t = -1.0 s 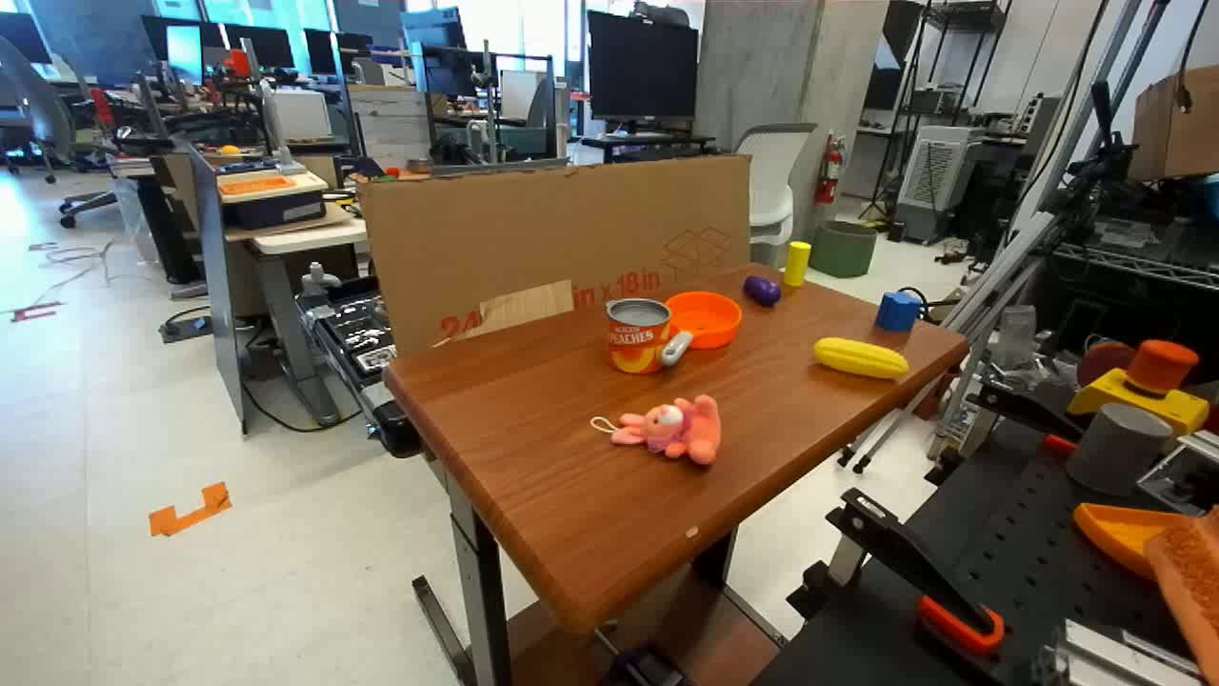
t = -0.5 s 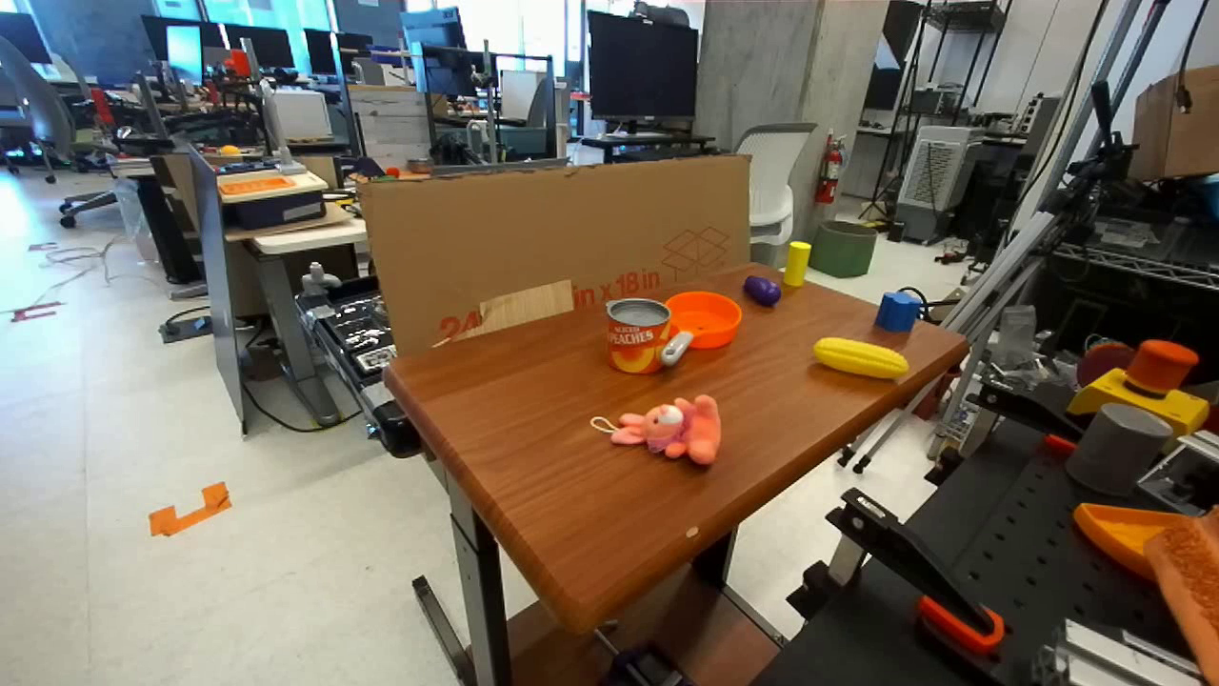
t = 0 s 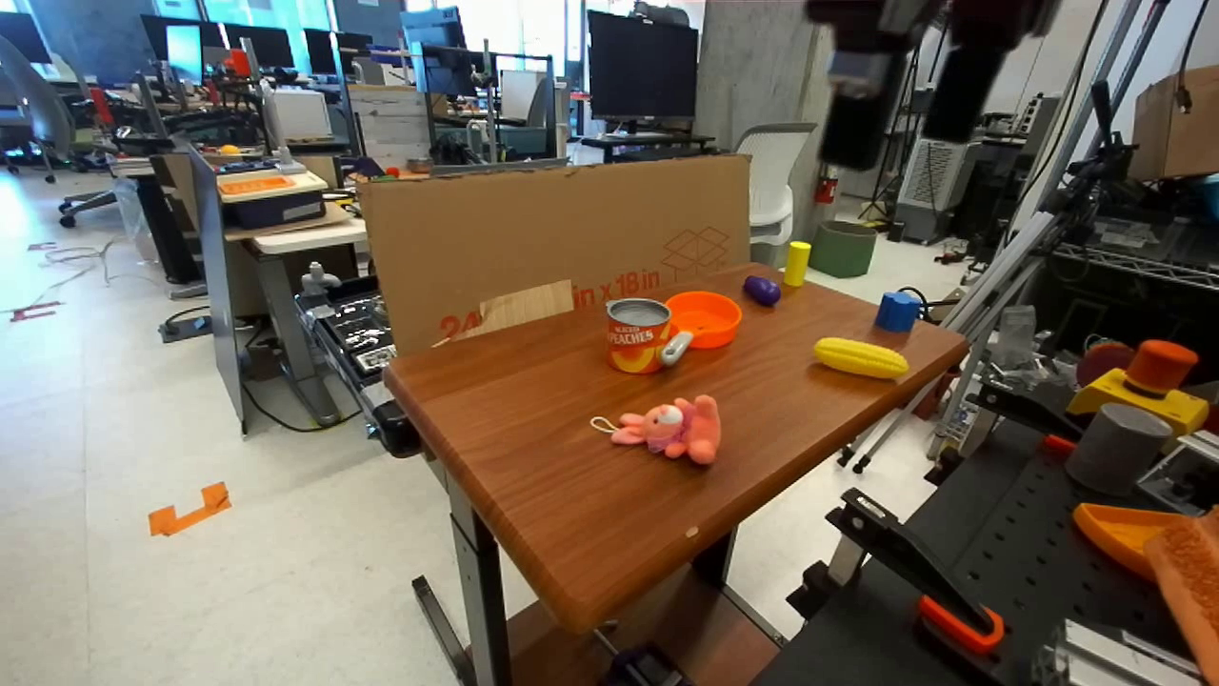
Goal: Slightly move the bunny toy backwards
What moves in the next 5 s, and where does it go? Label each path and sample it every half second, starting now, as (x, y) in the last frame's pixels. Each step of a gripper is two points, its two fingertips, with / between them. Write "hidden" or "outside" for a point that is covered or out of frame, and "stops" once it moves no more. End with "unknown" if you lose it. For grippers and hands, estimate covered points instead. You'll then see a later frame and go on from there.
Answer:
pink plush bunny: (672, 429) (672, 429) (672, 431) (672, 434) (672, 436) (604, 388) (536, 340) (501, 316) (505, 346) (504, 373) (501, 385)
gripper: (943, 136)/(854, 160) (800, 271)/(711, 306) (749, 339)/(665, 374) (714, 396)/(633, 439) (675, 432)/(629, 458) (637, 426)/(625, 432) (544, 355)/(530, 360) (489, 302)/(476, 304) (508, 350)/(497, 352) (515, 369)/(455, 380) (555, 326)/(437, 353)

